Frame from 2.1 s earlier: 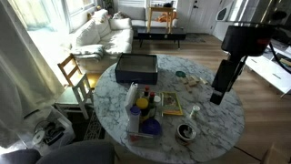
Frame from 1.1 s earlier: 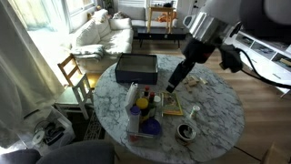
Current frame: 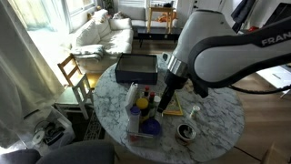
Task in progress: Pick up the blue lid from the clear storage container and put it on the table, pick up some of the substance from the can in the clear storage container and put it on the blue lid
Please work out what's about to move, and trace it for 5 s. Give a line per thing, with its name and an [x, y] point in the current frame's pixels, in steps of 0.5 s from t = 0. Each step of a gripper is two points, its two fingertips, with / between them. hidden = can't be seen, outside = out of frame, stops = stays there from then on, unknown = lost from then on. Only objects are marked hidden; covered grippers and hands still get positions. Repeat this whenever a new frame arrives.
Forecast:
gripper: [166, 98]/[160, 110] [161, 106]/[159, 121] [159, 113]/[158, 127] [156, 115]/[155, 128] [155, 115]/[154, 128] [155, 116]/[154, 129] [155, 119]/[154, 127] [154, 120]/[154, 120] [154, 116]/[154, 117] [155, 116]/[154, 124] [155, 118]/[154, 130]

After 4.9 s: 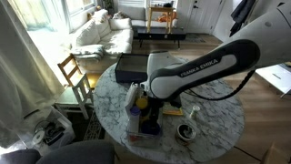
blue lid: [151, 128] [150, 128] [149, 127] [150, 125] [152, 122] [153, 111] [159, 91] [188, 82] [200, 91] [200, 99] [199, 107]
gripper: [155, 117]/[154, 130] [154, 121]/[153, 128] [153, 120]/[152, 121] [154, 119]/[153, 120] [155, 115]/[155, 116] [156, 105]/[156, 106] [163, 82]/[163, 83] [193, 73]/[193, 74] [205, 87]/[205, 88] [205, 97]/[205, 97] [207, 102]/[204, 103]

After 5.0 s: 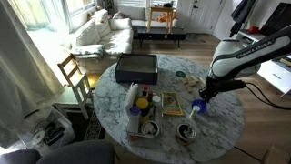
gripper: [207, 102]/[204, 103] [203, 90]/[194, 93] [175, 95]/[166, 105] [164, 103]/[156, 116] [165, 104]/[155, 117] [160, 115]/[154, 121] [158, 121]/[151, 127] [154, 125]/[149, 129] [154, 126]/[148, 129] stops

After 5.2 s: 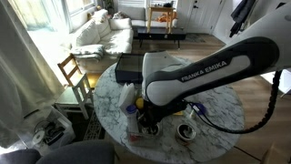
gripper: [153, 129]/[149, 131] [153, 132]/[150, 133] [153, 131]/[149, 133] [153, 131]/[150, 133] [153, 131]/[150, 132] [150, 131]/[147, 132] [149, 131]/[146, 133] [148, 131]/[147, 133] [148, 131]/[146, 132] [149, 125]/[147, 126] [147, 117]/[145, 118]

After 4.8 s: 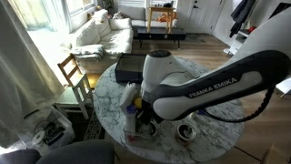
gripper: [148, 122]/[146, 123] [147, 113]/[146, 114] [151, 102]/[149, 103] [172, 92]/[171, 94] [183, 90]/[181, 91] [191, 87]/[190, 88] [205, 94]/[204, 95] [203, 100]/[202, 100] [203, 105]/[201, 106] [200, 105]/[199, 105] [201, 106]/[197, 106]

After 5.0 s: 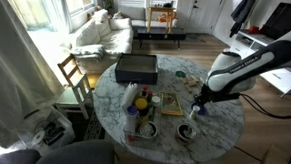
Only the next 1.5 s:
gripper: [201, 106]/[197, 106] [205, 100]/[194, 102] [211, 88]/[199, 88] [223, 79]/[208, 80]

